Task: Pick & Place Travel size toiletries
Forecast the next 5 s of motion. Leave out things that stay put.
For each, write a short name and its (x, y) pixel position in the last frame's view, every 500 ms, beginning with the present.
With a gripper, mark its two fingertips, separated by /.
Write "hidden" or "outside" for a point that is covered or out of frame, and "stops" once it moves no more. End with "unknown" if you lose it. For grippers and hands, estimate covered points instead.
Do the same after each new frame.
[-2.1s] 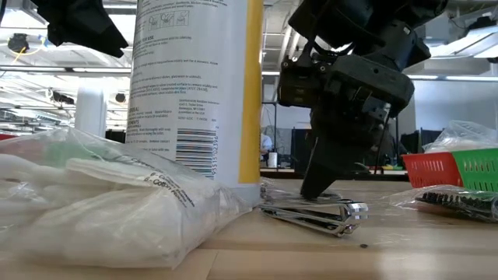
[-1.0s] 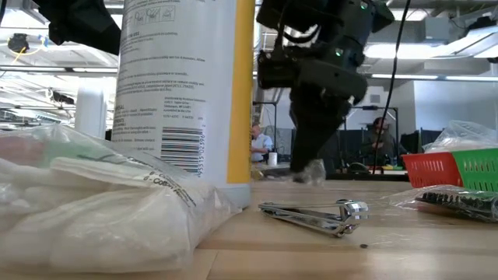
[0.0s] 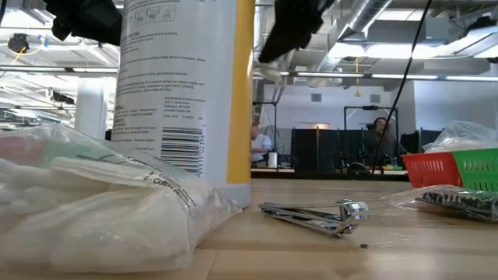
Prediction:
plastic-wrapped nail clipper: (257, 71) hidden hidden hidden hidden hidden hidden hidden hidden (97, 90) (69, 98)
robot's left gripper: (136, 47)/(141, 41) (146, 32)/(151, 25) (163, 6)/outside outside outside outside outside outside (180, 19)/(180, 17) (132, 70)/(133, 69) (80, 99)/(81, 98)
robot's right gripper: (261, 64)/(261, 64) (236, 33)/(236, 33) outside outside outside outside outside outside (238, 32)/(239, 35) (243, 39)/(244, 42) (255, 52)/(256, 55)

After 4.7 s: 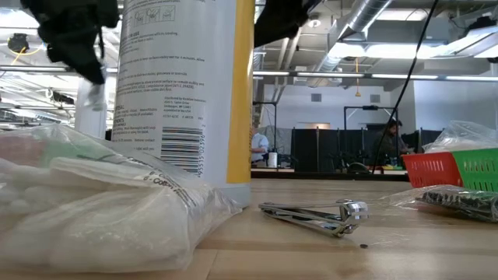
plastic-wrapped nail clipper: (97, 90) (51, 103) (42, 104) hidden hidden hidden hidden hidden hidden hidden hidden
robot's left gripper: (109, 86)/(110, 86) (62, 102)/(62, 101) (53, 103)/(54, 102) (55, 104)/(57, 102) (62, 103)/(64, 101) (105, 85)/(105, 79) (137, 61)/(137, 52) (151, 86)/(151, 80) (157, 84)/(156, 78) stops
robot's right gripper: (247, 44)/(248, 47) (262, 58)/(262, 61) (277, 70)/(277, 73) (280, 72)/(280, 75) (286, 71)/(286, 74) (311, 81)/(310, 85) (350, 64)/(344, 71) (395, 81)/(388, 86) (407, 147)/(399, 145) (416, 165)/(406, 165) (416, 184)/(397, 179)

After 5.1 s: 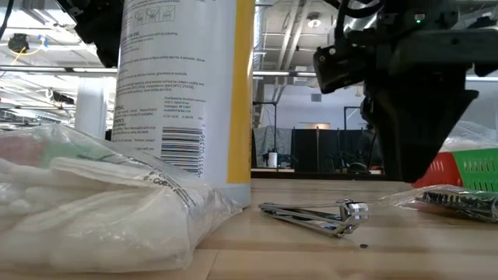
plastic-wrapped black hairbrush: (458, 204) (459, 203) (460, 202) (457, 200) (444, 190) (422, 173) (357, 124) (285, 89) (251, 87) hidden hidden
robot's left gripper: (159, 81)/(158, 76) (159, 81)/(158, 76) (159, 81)/(158, 76) (159, 81)/(158, 76) (159, 81)/(158, 76) (161, 80)/(161, 75) (167, 78)/(167, 73) (177, 68)/(181, 66) (193, 46)/(197, 43) (203, 25)/(208, 21) (207, 12)/(213, 10)
robot's right gripper: (411, 184)/(395, 180) (409, 227)/(399, 214) (414, 234)/(407, 222) (413, 227)/(413, 227) (396, 208)/(396, 208) (359, 169)/(359, 169) (306, 104)/(306, 104) (256, 57)/(256, 57) (231, 28)/(231, 28) outside outside

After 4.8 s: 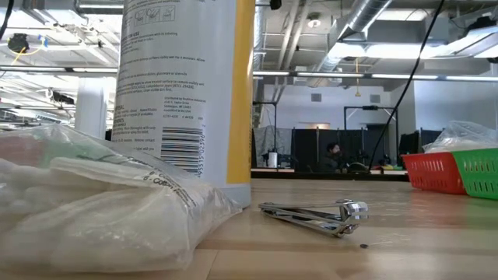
plastic-wrapped black hairbrush: hidden hidden hidden hidden hidden hidden hidden (82, 2) (57, 15) (23, 52) (6, 89)
robot's left gripper: (206, 12)/(211, 9) (209, 15)/(218, 12) (216, 8)/(227, 3) (219, 7)/(223, 5) (220, 6)/(221, 6) outside outside outside (62, 14)/(60, 11) outside outside
robot's right gripper: outside outside outside outside outside outside outside/(230, 2) outside/(230, 7) (226, 3)/(231, 10) (227, 6)/(231, 13) (228, 11)/(232, 18)

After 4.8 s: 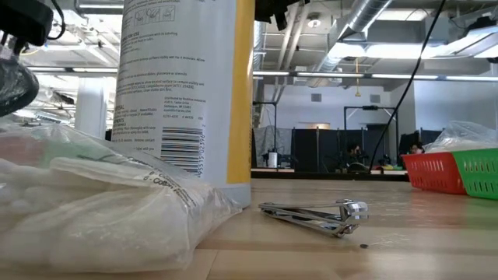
plastic-wrapped black hairbrush: (6, 84) (5, 97) (3, 111) (2, 124) (2, 127) (2, 129) (2, 135) stops
robot's left gripper: outside outside outside outside outside outside outside (44, 70)/(36, 46) (92, 63)/(84, 44) (114, 42)/(106, 21) (123, 37)/(117, 14)
robot's right gripper: (228, 9)/(232, 16) (229, 14)/(233, 21) (229, 14)/(233, 21) (229, 15)/(233, 21) (230, 16)/(234, 23) (230, 17)/(234, 23) (231, 21)/(235, 27) (244, 42)/(247, 47) (268, 52)/(270, 60) (310, 44)/(308, 58) (349, 69)/(343, 93)

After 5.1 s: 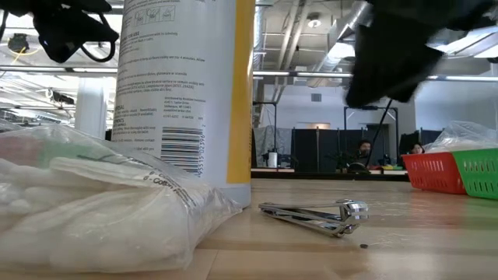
bare silver nail clipper: (317, 216) (317, 216) (317, 216) (317, 216) (317, 216) (317, 216) (317, 216) (306, 217) (286, 219) (290, 219) (296, 218)
robot's right gripper: (360, 74)/(352, 102) (387, 120)/(376, 144) (377, 137)/(368, 153) (345, 179)/(345, 187) (345, 176)/(345, 185) (327, 160)/(331, 183) (318, 160)/(330, 183) (335, 198)/(346, 212) (314, 242)/(331, 252) (356, 213)/(357, 219) (314, 144)/(323, 165)

